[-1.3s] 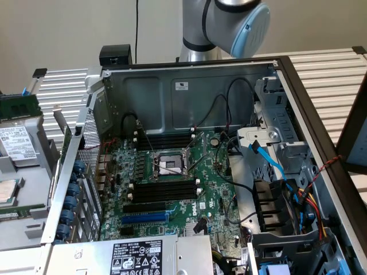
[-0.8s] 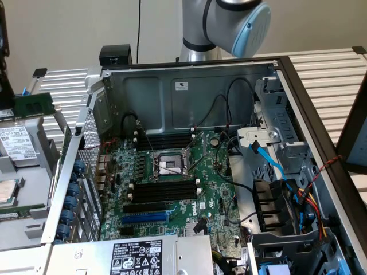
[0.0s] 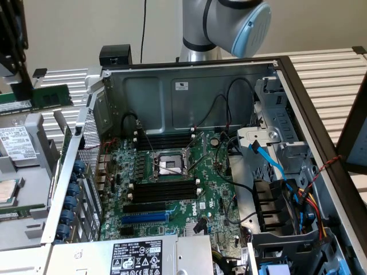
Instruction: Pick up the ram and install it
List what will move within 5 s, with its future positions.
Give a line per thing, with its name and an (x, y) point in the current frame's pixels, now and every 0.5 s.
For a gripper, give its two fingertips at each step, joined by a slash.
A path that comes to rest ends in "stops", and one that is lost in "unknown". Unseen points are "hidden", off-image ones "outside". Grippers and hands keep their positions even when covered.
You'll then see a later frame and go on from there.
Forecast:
green RAM stick: (25, 100) (39, 98) (54, 96) (68, 93) (82, 90) (96, 87) (110, 84) (124, 82) (134, 81) (141, 81) (144, 84)
black two-finger gripper: (24, 100)/(25, 97) (39, 97)/(40, 94) (54, 94)/(55, 91) (69, 91)/(70, 88) (84, 88)/(84, 86) (98, 86)/(99, 83) (113, 83)/(113, 80) (126, 81)/(127, 78) (137, 80)/(137, 77) (144, 80)/(145, 78) (148, 83)/(148, 80)

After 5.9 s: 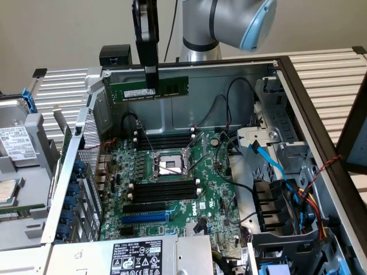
green RAM stick: (150, 89) (150, 90) (151, 91) (151, 91) (151, 92) (152, 96) (153, 101) (153, 106) (154, 111) (154, 117) (155, 122)
black two-finger gripper: (153, 88)/(153, 86) (153, 89)/(153, 87) (153, 89)/(153, 87) (153, 90)/(153, 88) (154, 91)/(154, 88) (154, 95)/(154, 93) (155, 100)/(155, 98) (155, 105)/(155, 103) (156, 110)/(156, 108) (156, 116)/(157, 114) (157, 121)/(157, 119)

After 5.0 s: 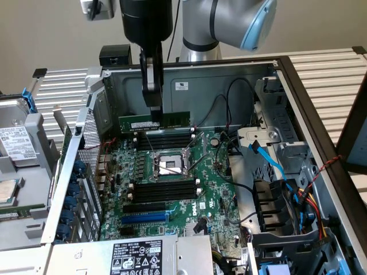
green RAM stick: (155, 122) (155, 127) (156, 132) (158, 138) (159, 145) (160, 150) (161, 155) (162, 159) (162, 163) (162, 167) (163, 172)
black two-finger gripper: (157, 121)/(157, 119) (157, 126)/(158, 124) (158, 132)/(158, 129) (159, 138)/(160, 136) (161, 145)/(161, 143) (161, 151)/(162, 149) (162, 156)/(162, 153) (163, 160)/(163, 158) (164, 164)/(164, 161) (164, 168)/(164, 166) (164, 172)/(164, 170)

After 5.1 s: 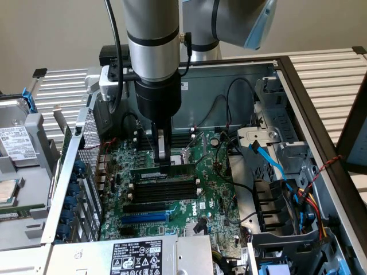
green RAM stick: (163, 172) (163, 176) (163, 179) (163, 181) (163, 183) stops
black two-finger gripper: (165, 173)/(165, 171) (165, 176)/(165, 174) (165, 179)/(165, 177) (165, 182)/(165, 180) (165, 183)/(165, 181) (165, 183)/(165, 181) (165, 184)/(165, 181) (165, 184)/(165, 182) stops

